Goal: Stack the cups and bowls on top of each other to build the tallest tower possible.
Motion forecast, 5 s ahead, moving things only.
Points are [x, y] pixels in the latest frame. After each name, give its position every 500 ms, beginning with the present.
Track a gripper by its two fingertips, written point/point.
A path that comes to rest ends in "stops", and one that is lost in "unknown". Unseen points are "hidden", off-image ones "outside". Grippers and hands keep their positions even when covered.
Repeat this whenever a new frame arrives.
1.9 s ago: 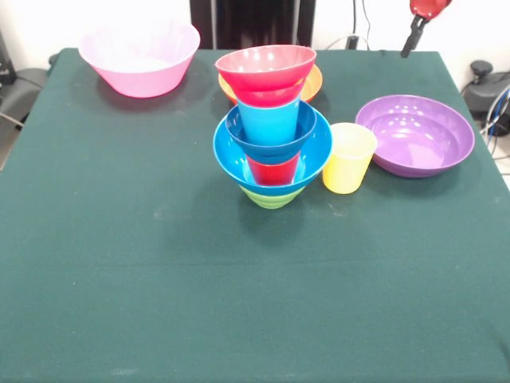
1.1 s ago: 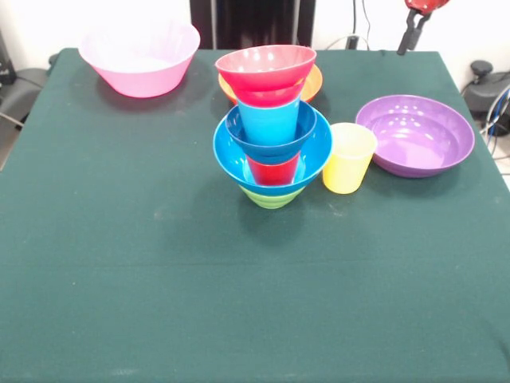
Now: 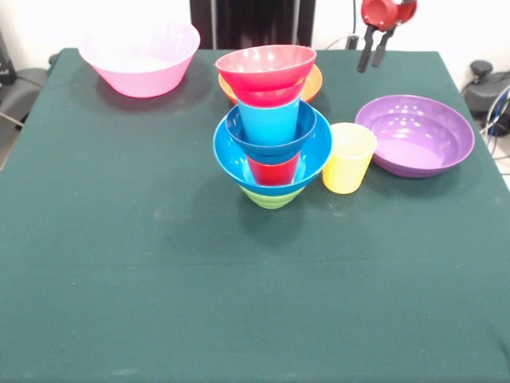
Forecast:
gripper: [378, 64]/[368, 68] [377, 74]/[367, 79] [380, 85]/[370, 89] [385, 100]/[376, 105] [383, 110]/[374, 115] [382, 117]/[373, 122] [379, 119]/[371, 123] [381, 115]/[374, 118] [378, 113]/[370, 116] [376, 117]/[368, 119] [379, 124]/[371, 126]

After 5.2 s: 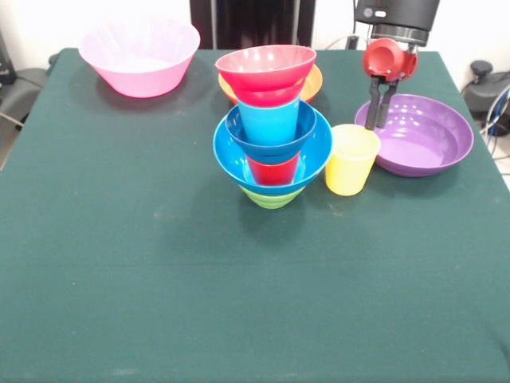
yellow cup: [351, 160] [351, 160] [351, 160] [351, 160] [351, 160] [347, 159] [340, 158] stops
shallow purple bowl: [414, 135] [414, 135] [414, 135] [414, 135] [413, 135] [401, 131] [385, 124] stops
small crimson bowl: [266, 75] [266, 75] [266, 75] [266, 75] [266, 75] [264, 76] [242, 93] [132, 207] [7, 346] [1, 348] [0, 349]
light blue cup: [269, 120] [269, 120] [269, 120] [269, 120] [269, 120] [268, 121] [255, 133] [195, 219] [147, 337] [194, 365] hidden
small dark blue bowl: [271, 130] [271, 130] [271, 130] [271, 130] [271, 130] [270, 131] [259, 138] [206, 194] [147, 270] [153, 285] [152, 288]
red cup: [273, 164] [273, 164] [273, 164] [273, 164] [273, 164] [272, 164] [267, 166] [236, 192] [192, 226] [180, 215] [173, 204]
large blue bowl: [273, 148] [273, 148] [273, 148] [273, 148] [273, 148] [272, 148] [271, 148] [247, 171] [209, 201] [203, 190] [200, 180]
small green bowl: [272, 180] [272, 180] [272, 180] [272, 180] [272, 180] [272, 180] [271, 180] [260, 186] [243, 193] [239, 188] [237, 182]
gripper: [382, 126]/[374, 128] [387, 129]/[380, 131] [391, 132]/[384, 133] [386, 137]/[379, 138] [371, 143]/[364, 145] [360, 147]/[359, 147] [355, 147]/[355, 147] stops

